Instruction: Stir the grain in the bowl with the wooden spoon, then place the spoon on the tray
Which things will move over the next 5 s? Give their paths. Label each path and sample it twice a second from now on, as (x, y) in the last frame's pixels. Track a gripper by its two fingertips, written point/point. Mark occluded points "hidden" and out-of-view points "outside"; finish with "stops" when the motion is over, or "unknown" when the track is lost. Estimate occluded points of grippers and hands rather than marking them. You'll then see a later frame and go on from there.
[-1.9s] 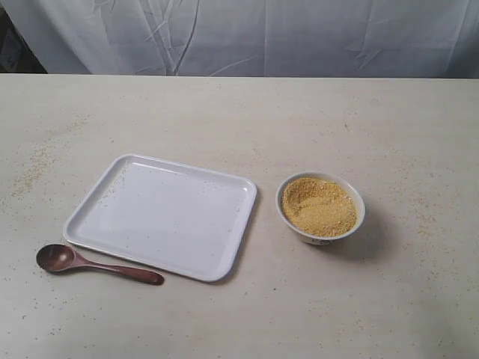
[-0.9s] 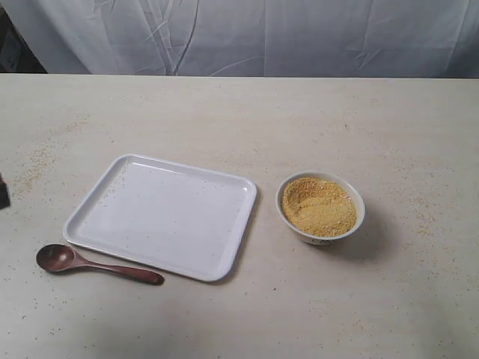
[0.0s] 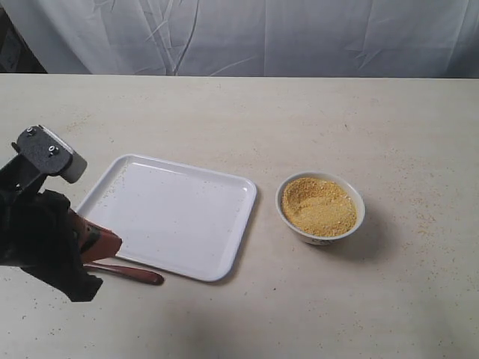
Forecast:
dark wooden spoon: (99, 266) (99, 266) (99, 266) (99, 266) (98, 268) (94, 280) (124, 234) (224, 151) (301, 143) (347, 168) (353, 186)
robot's left gripper: (114, 243)/(114, 244) (96, 241)/(109, 278) (94, 234)/(98, 275) (97, 243)/(99, 282) (97, 252)/(99, 291) (97, 279)/(97, 293) (116, 257)/(116, 265) (227, 109)/(232, 111) (325, 126)/(331, 129) (355, 174)/(358, 179) (356, 188)/(358, 194)

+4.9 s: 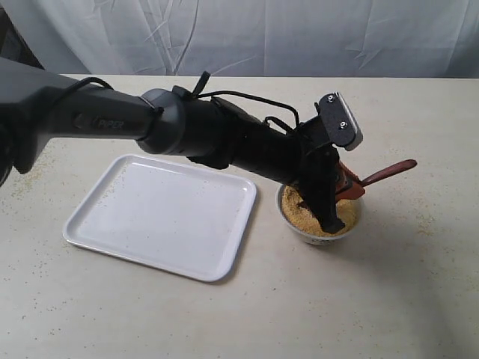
dark wooden spoon: (354, 186) (350, 187) (345, 188) (358, 191) (353, 177) (354, 180) (365, 191) (361, 180) (356, 169) (365, 186) (382, 182)
robot's left gripper: (358, 188)/(360, 194) (352, 188)/(355, 194) (349, 187)/(351, 194) (362, 192)/(365, 198) (359, 174)/(361, 181) (359, 179)/(362, 185) (370, 191)/(372, 197) (379, 187)/(381, 194) (360, 167)/(363, 174) (366, 184)/(368, 190) (386, 181)/(388, 188)

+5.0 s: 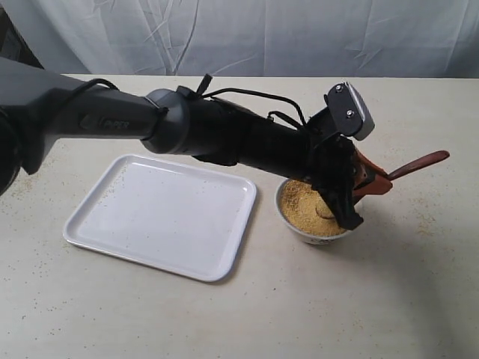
dark wooden spoon: (382, 182) (388, 150) (385, 142) (375, 144) (367, 153) (374, 170) (380, 186) (393, 182) (386, 147) (375, 136) (370, 146)
robot's left gripper: (386, 181)/(388, 188) (391, 151)/(393, 157) (389, 141)/(390, 148) (372, 154)/(372, 160) (374, 151)/(375, 156) (362, 158)/(365, 164) (385, 186)/(387, 192) (395, 180)/(397, 187) (390, 140)/(391, 146) (379, 130)/(379, 136) (374, 143)/(375, 148)

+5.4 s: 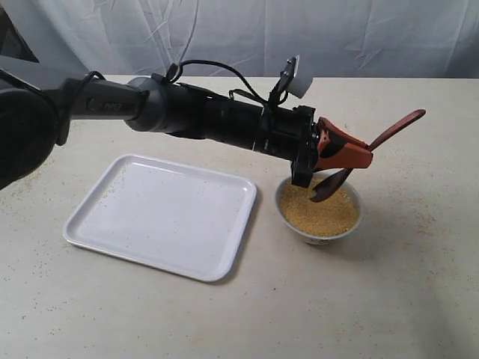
dark wooden spoon: (367, 154) (304, 171) (241, 188) (189, 202) (179, 207) (174, 209) stops
white rectangular tray: (161, 217) (162, 217) (163, 217) (161, 218) (150, 224) (146, 226) stops
robot's left gripper: (370, 153)/(371, 158) (374, 143)/(375, 148) (240, 161)/(240, 167) (198, 201)/(198, 206) (187, 185)/(188, 213) (151, 79)/(169, 104) (14, 104)/(14, 105) outside outside outside outside

